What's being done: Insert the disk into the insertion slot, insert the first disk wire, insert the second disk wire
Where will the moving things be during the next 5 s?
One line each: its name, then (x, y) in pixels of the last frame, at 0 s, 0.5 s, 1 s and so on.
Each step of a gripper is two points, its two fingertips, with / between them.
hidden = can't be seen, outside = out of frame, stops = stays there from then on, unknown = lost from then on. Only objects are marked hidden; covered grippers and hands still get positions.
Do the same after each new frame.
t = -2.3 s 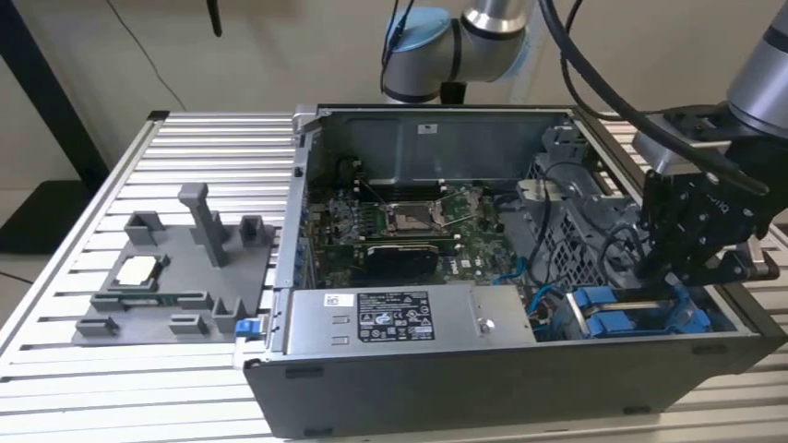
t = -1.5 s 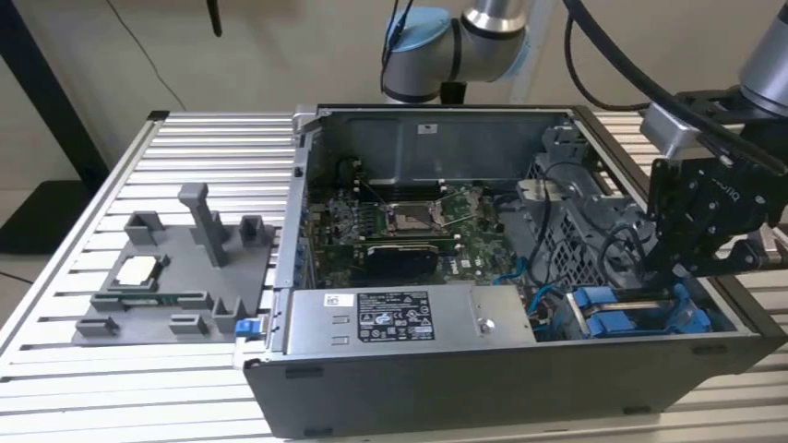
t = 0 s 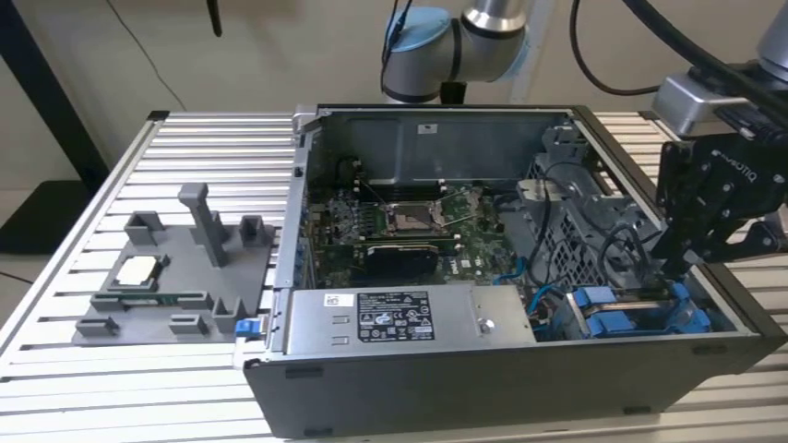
gripper: (662, 257)/(673, 270) (663, 256)/(674, 270) (666, 256)/(677, 270) (669, 256)/(680, 270) (673, 256)/(684, 270) (677, 256)/(689, 269) (681, 256)/(692, 269) (684, 256)/(696, 269) (687, 255)/(698, 269) stops

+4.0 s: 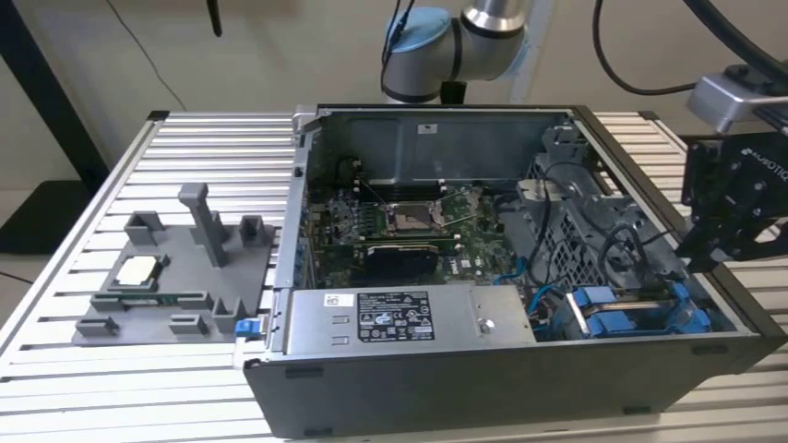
gripper: (687, 255)/(698, 269) (690, 255)/(701, 269) (692, 255)/(704, 269) (694, 255)/(706, 269) (699, 248)/(712, 262) (701, 247)/(713, 260) (702, 247)/(715, 260) stops

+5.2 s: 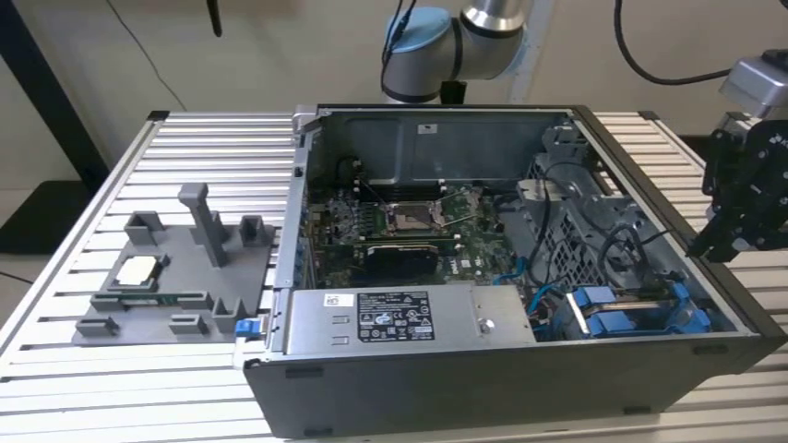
gripper: (705, 245)/(718, 259) (698, 235)/(708, 248) (700, 233)/(710, 247) (705, 239)/(715, 254) (701, 241)/(711, 255) (699, 240)/(708, 255) (697, 240)/(705, 254) (692, 237)/(700, 251) (691, 235)/(699, 249) (689, 232)/(697, 246) (691, 236)/(694, 242)

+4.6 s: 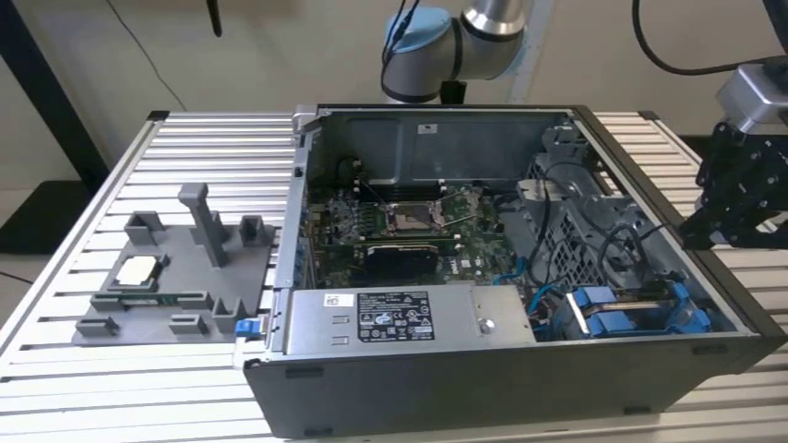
black disk wire: (629, 241) (629, 241) (629, 240) (628, 239) (627, 237) (625, 236) (621, 233) (616, 229) (612, 226) stops
gripper: (689, 231)/(697, 246) (691, 236)/(694, 242) (691, 236)/(694, 242) (691, 236)/(694, 241) (691, 236)/(694, 241) (686, 235)/(689, 240) (677, 233)/(680, 238) (668, 230)/(670, 235) (659, 227)/(661, 232) (649, 225)/(652, 231) (648, 225)/(650, 231)

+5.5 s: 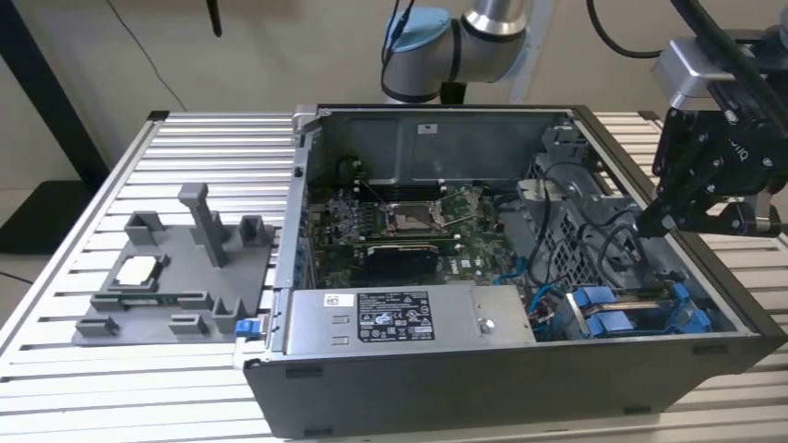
black disk wire: (607, 224) (607, 224) (606, 225) (605, 226) (604, 228) (603, 229) (602, 230) (600, 232) (599, 235) stops
gripper: (648, 225)/(650, 231) (648, 226)/(650, 231) (646, 229)/(648, 234) (642, 233)/(645, 239) (641, 236)/(643, 242) (641, 237)/(643, 242) (640, 237)/(642, 243) (630, 240)/(632, 245) (628, 244)/(630, 250) (629, 252)/(632, 258) (629, 254)/(632, 260)

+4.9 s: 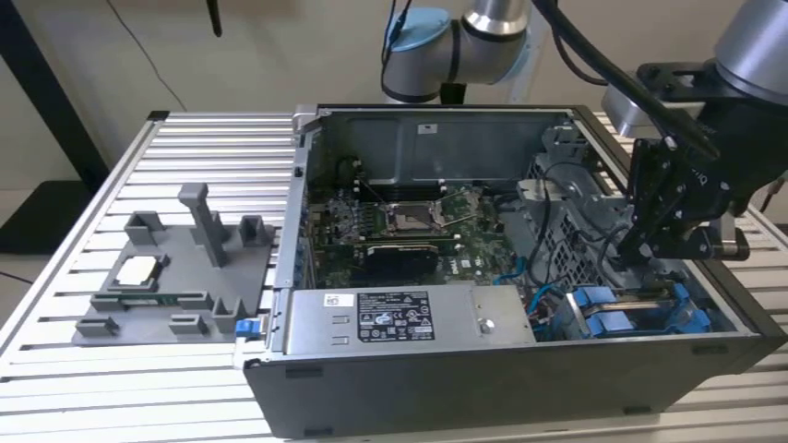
gripper: (629, 254)/(632, 260) (629, 255)/(632, 260) (628, 256)/(631, 262) (627, 259)/(629, 264) (625, 262)/(628, 268) (624, 266)/(626, 271) (624, 269)/(626, 274) (627, 270)/(629, 275) (630, 271)/(633, 276) (636, 273)/(638, 279) (638, 276)/(640, 281)

